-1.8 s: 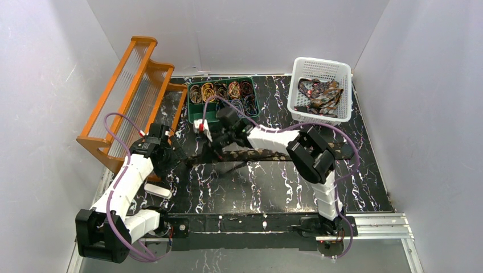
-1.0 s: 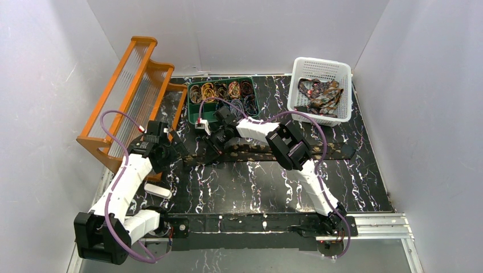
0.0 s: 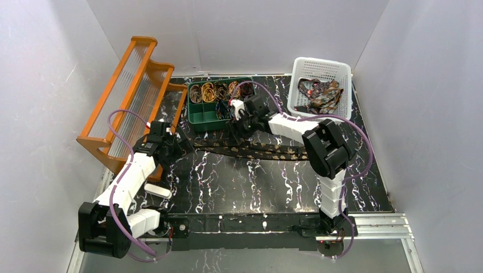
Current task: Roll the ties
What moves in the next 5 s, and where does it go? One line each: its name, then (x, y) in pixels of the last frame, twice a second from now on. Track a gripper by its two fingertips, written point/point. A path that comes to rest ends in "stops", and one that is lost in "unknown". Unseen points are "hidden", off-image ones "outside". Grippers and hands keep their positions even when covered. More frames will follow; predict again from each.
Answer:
dark floral tie: (276, 152) (277, 152) (277, 153) (278, 154) (278, 154) (278, 154) (278, 154) (285, 161) (292, 167) stops
robot's left gripper: (178, 162)/(195, 150) (180, 162)/(197, 151) (180, 163)/(196, 151) (179, 164)/(196, 153) (178, 164)/(195, 152) (180, 157)/(198, 148) (180, 154)/(198, 146) (182, 155)/(199, 147) (188, 163)/(204, 154) (190, 174)/(205, 163) (189, 176)/(204, 165)
robot's right gripper: (227, 144)/(236, 137) (238, 150)/(242, 145) (240, 146)/(240, 146) (239, 154)/(240, 152) (239, 154)/(245, 148) (231, 149)/(245, 138) (232, 147)/(246, 140) (243, 165)/(252, 155) (263, 154)/(280, 144) (319, 147)/(336, 158) (319, 151)/(333, 162)

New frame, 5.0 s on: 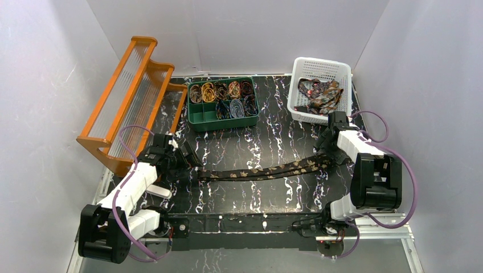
robot's left gripper: (189, 176)/(204, 165) (188, 177)/(204, 165) (188, 177)/(203, 165) (187, 177)/(203, 165) (189, 181)/(204, 168) (191, 181)/(203, 168) (193, 180)/(203, 169) (196, 178)/(203, 171) (201, 175)/(202, 173) (202, 174)/(202, 174) (198, 176)/(202, 172)
robot's right gripper: (319, 151)/(333, 162) (320, 154)/(333, 166) (324, 157)/(332, 165) (320, 149)/(333, 160) (247, 152)/(254, 149) (208, 172)/(211, 170) (209, 177)/(211, 175) (207, 175)/(210, 174) (207, 176)/(211, 174) (213, 162)/(230, 153) (220, 171)/(228, 169)

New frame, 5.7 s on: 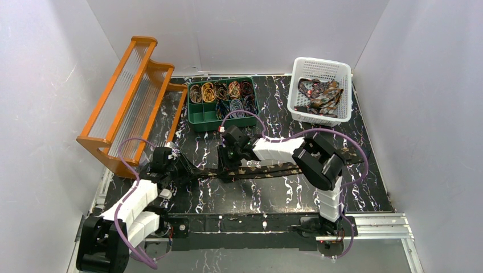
robot's left gripper: (198, 175)/(202, 172) (201, 175)/(201, 175) (199, 171)/(199, 171) (201, 169)/(201, 169) (214, 165)/(214, 165) (214, 164)/(214, 164) (219, 167)/(219, 167) (224, 169)/(224, 169) (228, 169)/(228, 169) (226, 169)/(235, 166) (207, 164)/(223, 158)
robot's right gripper: (218, 173)/(222, 172) (217, 173)/(222, 172) (215, 170)/(218, 169) (216, 172)/(218, 172) (215, 171)/(217, 171) (219, 163)/(222, 163) (225, 171)/(227, 171) (230, 163)/(235, 163) (249, 159)/(260, 161) (241, 158)/(257, 160) (228, 164)/(239, 166)

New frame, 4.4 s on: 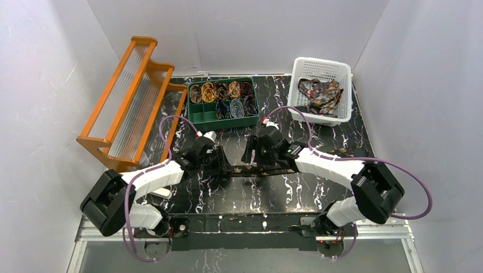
robot's left gripper: (227, 171)/(233, 169) (210, 162)/(225, 156) (200, 170)/(215, 162) (205, 175)/(219, 167) (208, 176)/(221, 169) (214, 175)/(223, 170) (219, 173)/(221, 172) (213, 174)/(220, 171) (203, 173)/(217, 168) stops
robot's right gripper: (242, 158)/(258, 161) (230, 162)/(242, 164) (225, 166)/(233, 168) (230, 169)/(233, 169) (233, 170)/(234, 171) (234, 170)/(235, 170) (234, 171)/(236, 171) (228, 164)/(240, 166) (230, 138)/(247, 137) (227, 163)/(237, 163) (233, 174)/(239, 174)

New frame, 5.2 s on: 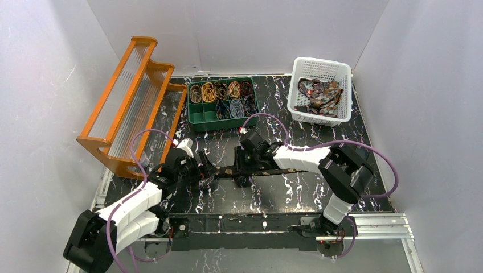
robot's left gripper: (205, 175)/(218, 170) (205, 176)/(218, 172) (206, 176)/(219, 172) (206, 175)/(219, 171) (207, 175)/(219, 171) (213, 172)/(222, 169) (218, 172)/(222, 170) (220, 171)/(221, 171) (214, 167)/(214, 167) (207, 164)/(208, 163) (208, 161)/(208, 161)
robot's right gripper: (232, 172)/(239, 172) (232, 171)/(238, 170) (234, 169)/(238, 169) (232, 166)/(238, 166) (235, 169)/(239, 168) (234, 168)/(238, 167) (233, 168)/(237, 167) (232, 168)/(236, 168) (228, 166)/(234, 166) (237, 164)/(244, 163) (233, 167)/(239, 166)

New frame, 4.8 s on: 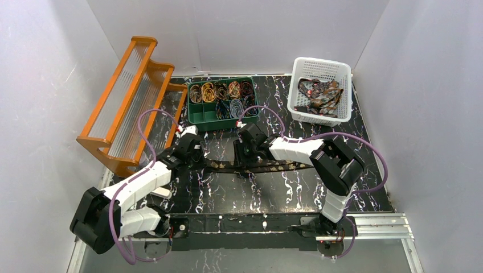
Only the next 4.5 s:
robot's left gripper: (207, 163)/(208, 163) (210, 162)/(210, 162) (217, 162)/(217, 162) (229, 165)/(230, 165) (235, 167)/(248, 171) (210, 155)/(230, 154) (193, 171)/(211, 165) stops
robot's right gripper: (234, 165)/(240, 164) (235, 167)/(242, 166) (251, 154)/(260, 155) (262, 153)/(271, 156) (262, 153)/(274, 156) (249, 152)/(264, 147) (227, 173)/(233, 154) (222, 177)/(224, 158) (222, 175)/(224, 162) (222, 179)/(223, 165)

